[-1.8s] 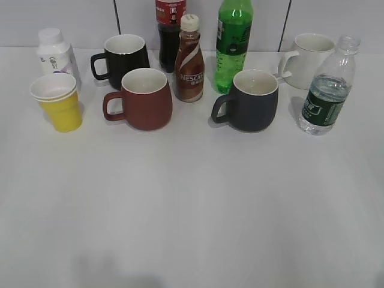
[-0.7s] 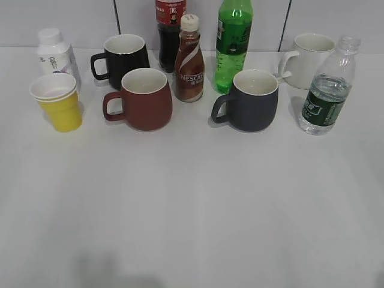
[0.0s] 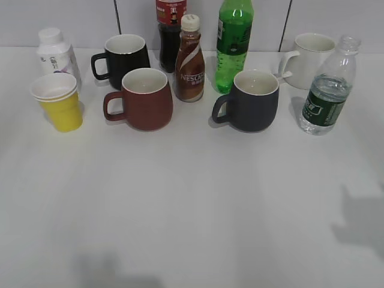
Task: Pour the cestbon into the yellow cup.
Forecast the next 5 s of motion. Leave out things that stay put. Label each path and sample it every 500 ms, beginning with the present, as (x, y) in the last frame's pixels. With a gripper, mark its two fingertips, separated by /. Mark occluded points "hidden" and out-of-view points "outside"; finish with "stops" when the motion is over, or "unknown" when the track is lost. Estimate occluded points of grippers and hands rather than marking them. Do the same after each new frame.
yellow paper cup: (58, 101) (58, 101) (58, 101) (58, 101) (58, 101) (58, 101) (59, 101) (60, 102) (55, 101) (56, 109) (75, 118)
robot's left gripper: outside outside (17, 112)/(46, 115) (38, 132)/(71, 138) (49, 123)/(81, 129) (54, 111)/(85, 116) (60, 108)/(89, 113) (64, 109)/(86, 113) (60, 109)/(82, 113) (59, 117)/(82, 125) (89, 124)/(108, 135)
robot's right gripper: outside outside (370, 51)/outside (361, 52)/outside (361, 51)/outside (357, 58)/outside (357, 58)/outside (357, 58)/outside (340, 84)/(368, 80) (324, 95)/(362, 91) (313, 103)/(350, 100)

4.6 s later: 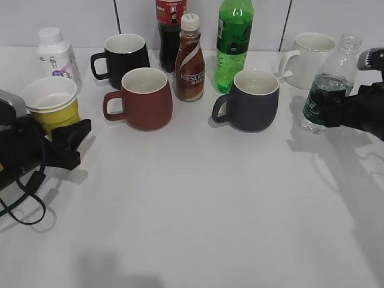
yellow paper cup: (56, 110) (77, 118) (98, 124) (118, 128) (140, 124) (161, 120) (178, 119) (186, 124) (194, 130) (201, 136) (202, 140)
clear water bottle with green label: (329, 87) (331, 87) (331, 85) (328, 84) (305, 79) (281, 75) (263, 72) (260, 69) (256, 67) (255, 72) (254, 74)
robot's left gripper: (63, 117)/(85, 125) (91, 125)/(109, 136) (106, 134)/(122, 148) (134, 133)/(149, 150) (144, 135)/(160, 152) (173, 125)/(188, 144) (185, 126)/(199, 145) (193, 136)/(207, 156) (204, 139)/(217, 160) (209, 144)/(222, 166) (211, 149)/(223, 173)
robot's right gripper: (322, 96)/(360, 92) (312, 103)/(349, 100) (301, 110)/(334, 106) (305, 97)/(331, 95) (302, 111)/(327, 106) (268, 99)/(290, 81) (235, 99)/(252, 72) (236, 85)/(250, 55) (236, 76)/(246, 43) (235, 78)/(242, 46) (236, 78)/(241, 46)

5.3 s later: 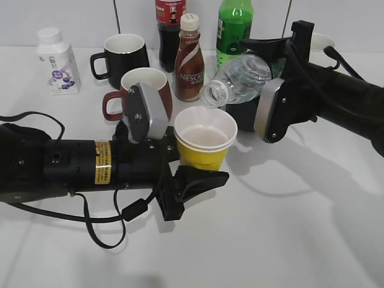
yellow paper cup: (203, 145) (202, 144) (202, 144) (201, 145) (201, 146) (201, 147) (201, 148) (201, 148) (201, 148) (201, 148) (197, 134)
clear water bottle with green label: (254, 74) (255, 74) (255, 75) (254, 75) (254, 75) (253, 74) (253, 74) (253, 74) (253, 74) (255, 70) (257, 59)
robot's left gripper: (212, 152)/(224, 176) (210, 149)/(221, 174) (208, 150)/(220, 175) (207, 152)/(218, 177) (207, 153)/(218, 177) (207, 153)/(218, 178) (207, 154)/(218, 178) (206, 154)/(218, 178) (206, 154)/(218, 178) (206, 154)/(217, 178) (204, 143)/(217, 165)
robot's right gripper: (238, 76)/(243, 45) (240, 75)/(244, 44) (240, 74)/(244, 44) (240, 73)/(243, 42) (241, 72)/(243, 42) (241, 71)/(243, 42) (241, 70)/(242, 41) (241, 69)/(242, 40) (241, 69)/(242, 40) (240, 70)/(244, 39) (235, 70)/(249, 38)

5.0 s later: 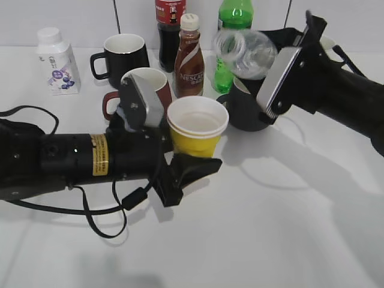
yellow paper cup: (196, 133) (155, 99) (106, 69) (63, 58) (43, 64) (49, 82) (57, 88) (60, 91) (61, 93) (62, 96) (62, 99)
clear water bottle with green label: (257, 58) (279, 33) (304, 25) (314, 25) (318, 24) (321, 26) (335, 35) (341, 38) stops
robot's left gripper: (203, 141)/(216, 163) (177, 110)/(192, 128) (120, 78)/(137, 93) (67, 67)/(87, 77) (53, 74)/(73, 81) (58, 89)/(78, 96) (65, 94)/(84, 101) (67, 96)/(85, 103) (68, 100)/(86, 108) (68, 102)/(87, 110) (68, 104)/(87, 113)
robot's right gripper: (235, 68)/(250, 36) (249, 43)/(273, 19) (274, 30)/(303, 16) (286, 34)/(315, 24) (288, 33)/(317, 24) (289, 33)/(318, 24) (306, 41)/(335, 37) (314, 48)/(343, 45) stops

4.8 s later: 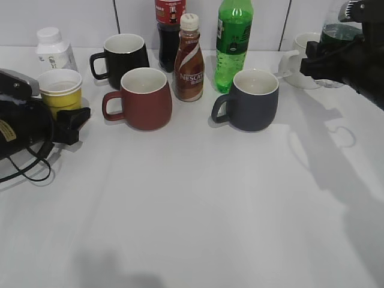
clear water bottle with green label: (340, 38) (339, 38) (339, 38) (339, 38) (334, 50) (327, 63) (322, 74) (321, 79) stops
robot's left gripper: (68, 104)/(87, 112) (67, 104)/(88, 113) (66, 101)/(89, 111) (64, 107)/(87, 118) (60, 111)/(84, 121) (49, 114)/(75, 122) (42, 120)/(69, 128) (33, 114)/(62, 123) (26, 115)/(55, 122) (19, 110)/(51, 115) outside
robot's right gripper: (313, 48)/(342, 45) (313, 48)/(342, 45) (313, 49)/(342, 45) (313, 48)/(342, 45) (314, 55)/(343, 52) (304, 78)/(331, 74) (299, 94)/(324, 91) (292, 97)/(324, 94) (297, 116)/(332, 115) (300, 134)/(333, 132) (318, 160)/(353, 156)

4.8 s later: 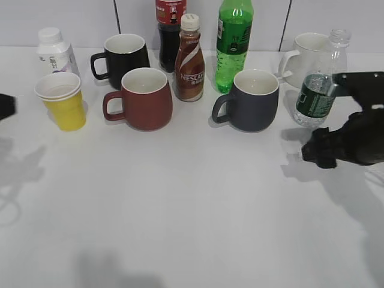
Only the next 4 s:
robot's left gripper: outside/(14, 105) outside stops
robot's right gripper: (308, 153)/(342, 149) (360, 180)/outside outside outside stops

